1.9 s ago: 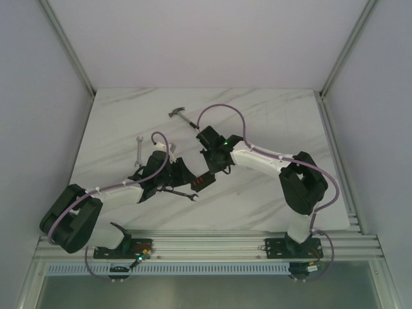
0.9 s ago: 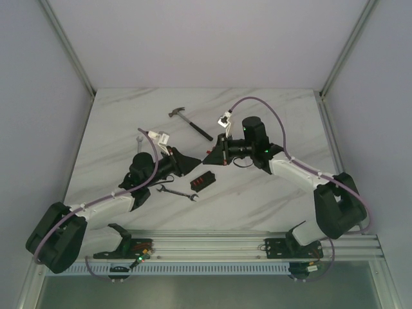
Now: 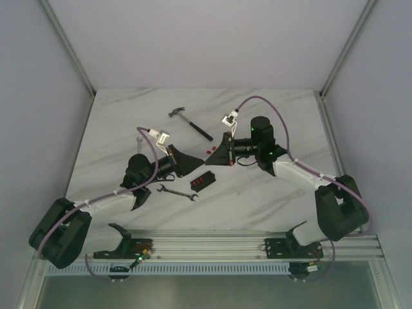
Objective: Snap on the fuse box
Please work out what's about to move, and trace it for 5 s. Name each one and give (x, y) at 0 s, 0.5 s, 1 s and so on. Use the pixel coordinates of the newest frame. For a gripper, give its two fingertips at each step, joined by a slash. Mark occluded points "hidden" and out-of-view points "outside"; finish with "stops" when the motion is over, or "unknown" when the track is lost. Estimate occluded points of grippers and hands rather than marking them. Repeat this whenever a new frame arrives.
red blade fuse: hidden hidden hidden hidden (207, 167) (207, 166) (207, 166) (206, 167) (212, 172) (214, 173) hidden
robot's left gripper: (204, 160)/(204, 161) (206, 164)/(207, 165) (209, 168)/(209, 168) (207, 166)/(207, 166) (206, 164)/(206, 164) (206, 163)/(206, 163) (204, 164)/(204, 164) (189, 172)/(195, 172) (193, 171)/(199, 170) (204, 174)/(206, 174) (201, 172)/(204, 171)
robot's right gripper: (205, 162)/(205, 162) (206, 167)/(206, 167) (208, 170)/(208, 170) (207, 169)/(207, 167) (207, 166)/(207, 163) (208, 164)/(208, 162) (209, 164)/(209, 164) (207, 165)/(207, 165) (211, 171)/(211, 171) stops

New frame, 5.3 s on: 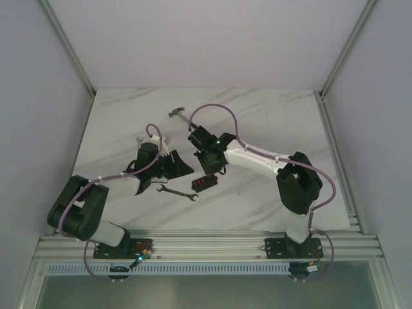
robot's left gripper: (188, 172)/(194, 170) (186, 179)/(192, 176) (187, 179)/(193, 176) (189, 181)/(195, 178) (190, 182)/(196, 179) (190, 182)/(196, 179) (190, 182)/(196, 179) (189, 182)/(195, 179) (190, 183)/(196, 180) stops

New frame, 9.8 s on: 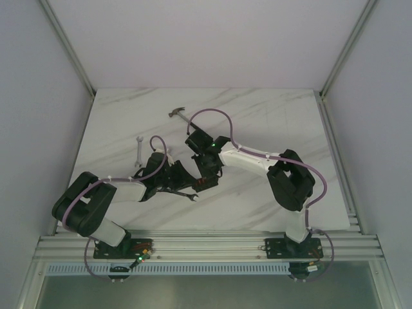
robot's left gripper: (193, 184)/(197, 181) (193, 183)/(197, 181) (193, 183)/(197, 181) (193, 183)/(197, 181) (193, 183)/(197, 181) (193, 181)/(198, 179) (190, 179)/(199, 176) (184, 173)/(198, 168) (180, 173)/(196, 168) stops
robot's right gripper: (207, 179)/(207, 179) (206, 177)/(207, 177) (207, 179)/(208, 179) (208, 180)/(208, 180) (209, 181)/(209, 181) (203, 177)/(205, 176) (214, 154)/(220, 152) (212, 151)/(218, 148) (211, 144)/(215, 142) (215, 150)/(217, 149) (216, 162)/(222, 160)

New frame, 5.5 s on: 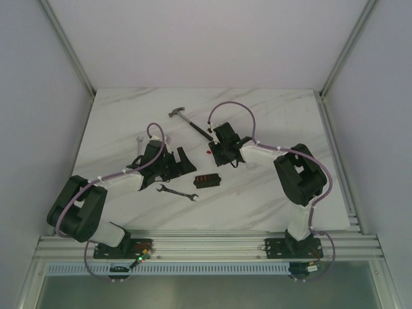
robot's left gripper: (180, 174)/(195, 169) (180, 175)/(195, 169) (180, 175)/(195, 169) (180, 175)/(195, 169) (183, 170)/(197, 163) (192, 156)/(200, 151) (198, 156)/(202, 153) (203, 157)/(206, 155) (205, 157)/(207, 155) (202, 158)/(204, 156) (195, 163)/(200, 160)
robot's right gripper: (217, 162)/(224, 159) (217, 161)/(222, 158) (217, 161)/(223, 159) (217, 161)/(222, 159) (217, 163)/(221, 162) (211, 158)/(214, 156) (206, 159)/(209, 157) (203, 159)/(206, 156) (204, 157)/(207, 155) (206, 157)/(208, 155) (216, 169)/(220, 166)

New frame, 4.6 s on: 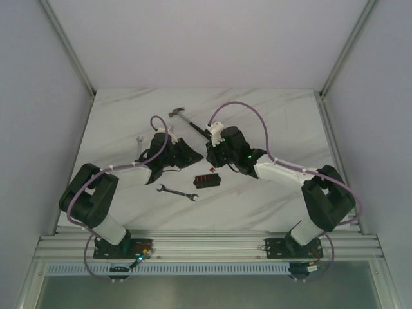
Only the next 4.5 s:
black fuse box: (207, 181) (207, 182) (206, 188) stops
red blade fuse: (205, 178) (205, 179) (204, 186) stops
robot's left gripper: (200, 158)/(203, 156) (196, 166)/(202, 163) (200, 182)/(205, 179) (191, 178)/(201, 173) (186, 177)/(198, 171) (186, 178)/(198, 171) (185, 177)/(198, 171) (188, 168)/(200, 165) (196, 159)/(204, 159) (198, 151)/(204, 152)
robot's right gripper: (207, 159)/(211, 156) (216, 170)/(221, 168) (216, 178)/(222, 175) (207, 169)/(214, 164) (208, 171)/(214, 166) (209, 170)/(213, 167) (209, 169)/(212, 166) (206, 164)/(210, 162) (199, 145)/(203, 144) (198, 145)/(202, 145)

